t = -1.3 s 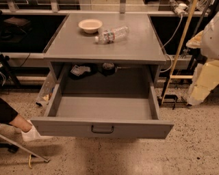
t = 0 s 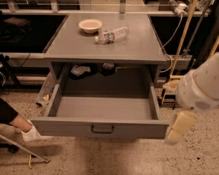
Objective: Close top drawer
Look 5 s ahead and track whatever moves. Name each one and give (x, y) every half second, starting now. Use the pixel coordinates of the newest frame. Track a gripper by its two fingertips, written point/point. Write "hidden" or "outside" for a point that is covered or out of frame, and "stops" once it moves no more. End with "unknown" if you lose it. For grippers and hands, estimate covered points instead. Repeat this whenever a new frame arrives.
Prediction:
gray drawer with black handle: (104, 103) (104, 103) (104, 103) (104, 99) (104, 96) (104, 91) (104, 85) (104, 80) stops
robot gripper: (168, 143)/(164, 86) (158, 159)/(156, 111) (149, 174)/(148, 136) (138, 163)/(139, 127) (126, 151)/(130, 118) (117, 141)/(124, 111) (104, 128)/(113, 102) (95, 119)/(104, 96) (99, 117)/(107, 95) (106, 108)/(113, 87) (108, 104)/(116, 84)

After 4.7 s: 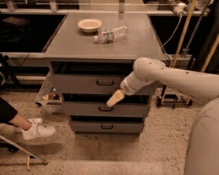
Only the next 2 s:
robot gripper: (108, 105)/(116, 85) (108, 103)/(116, 84) (112, 105)/(120, 84) (129, 115)/(139, 97) (149, 129)/(159, 120)

